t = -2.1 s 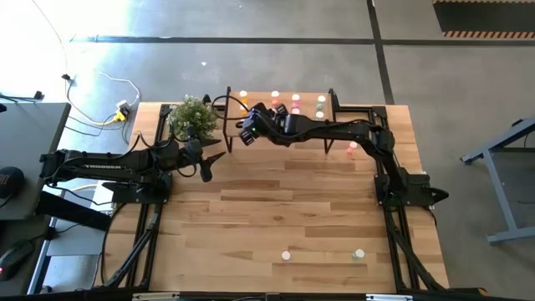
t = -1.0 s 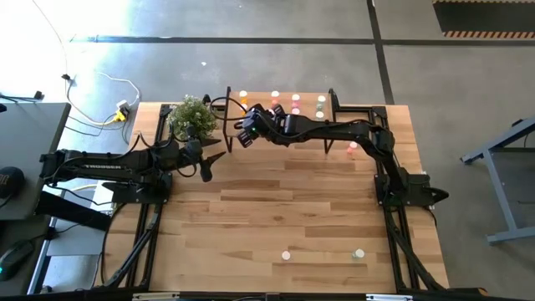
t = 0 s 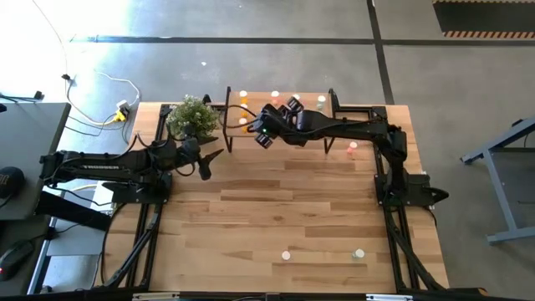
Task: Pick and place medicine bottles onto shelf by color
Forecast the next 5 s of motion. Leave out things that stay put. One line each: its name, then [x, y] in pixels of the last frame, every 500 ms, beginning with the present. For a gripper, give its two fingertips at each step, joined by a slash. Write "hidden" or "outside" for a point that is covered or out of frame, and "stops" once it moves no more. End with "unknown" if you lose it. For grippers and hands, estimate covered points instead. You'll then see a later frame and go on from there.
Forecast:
robot's right gripper: [268, 120]/[275, 113] [295, 126]/[301, 120] [320, 135]/[327, 129] [350, 138]/[357, 135] [361, 128]/[371, 127] [363, 131]/[374, 132] [355, 138]/[364, 141] [349, 142]/[358, 144] [348, 146]/[357, 147] stops

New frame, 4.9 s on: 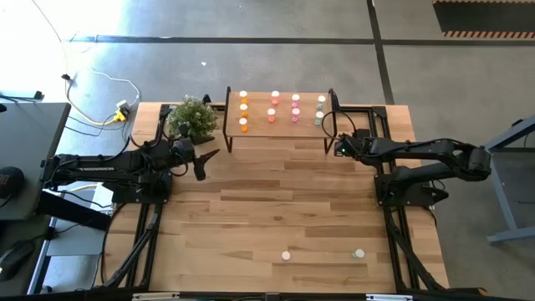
robot's right gripper: [350, 147]/[355, 148] [350, 151]/[355, 151] [354, 148]/[359, 148] [356, 143]/[361, 143] [361, 127]/[366, 127] [347, 107]/[352, 106] [312, 111]/[317, 108] [283, 118]/[287, 114] [270, 126]/[273, 122] [266, 125]/[269, 121] [267, 123]/[270, 119]

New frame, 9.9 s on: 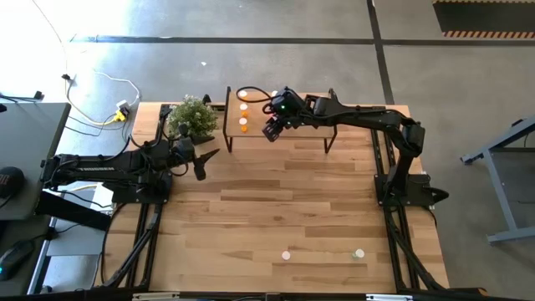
robot's right gripper: [267, 123]/[273, 117] [268, 122]/[275, 117] [272, 117]/[279, 111] [280, 120]/[287, 113] [279, 120]/[287, 113] [279, 120]/[286, 114] [279, 119]/[286, 113] [281, 93]/[289, 87] [283, 81]/[290, 75] [279, 92]/[286, 86] [281, 93]/[288, 87]

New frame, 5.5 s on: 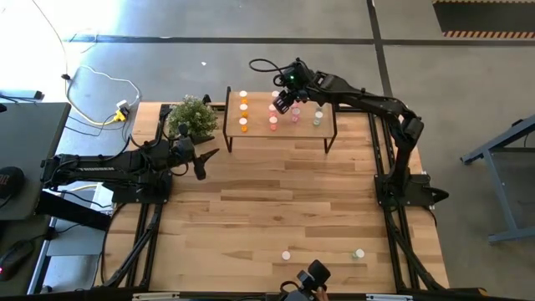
robot's left gripper: [215, 138]/[219, 149] [215, 138]/[219, 149] [215, 138]/[219, 149] [214, 138]/[219, 148] [214, 138]/[219, 148] [214, 138]/[219, 148] [214, 138]/[219, 148] [214, 138]/[219, 148] [214, 138]/[219, 149] [218, 145]/[220, 156] [220, 154]/[220, 165]
robot's right gripper: [281, 95]/[288, 89] [280, 96]/[286, 90] [284, 83]/[291, 78] [283, 90]/[289, 84] [283, 93]/[289, 87] [280, 95]/[287, 89] [279, 96]/[286, 90] [278, 96]/[285, 90] [284, 89]/[290, 83] [283, 123]/[288, 114] [293, 157]/[299, 149]

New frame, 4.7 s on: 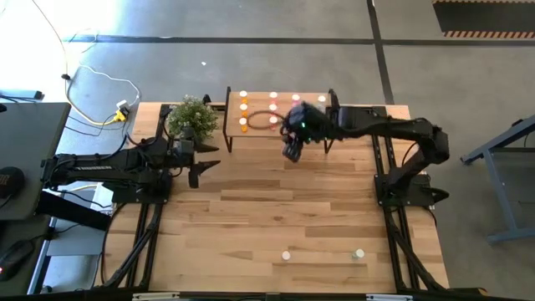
robot's left gripper: [219, 150]/[220, 161] [220, 158]/[220, 169] [220, 170]/[218, 182] [218, 181]/[215, 192] [217, 181]/[215, 192] [218, 179]/[216, 190] stops
robot's right gripper: [283, 139]/[287, 131] [297, 172]/[303, 164] [304, 202]/[309, 194] [317, 236]/[321, 230] [330, 259]/[331, 253] [338, 267]/[337, 259] [355, 244]/[360, 235] [362, 254]/[368, 248] [364, 262]/[371, 256] [358, 262]/[366, 256] [355, 257]/[363, 251]

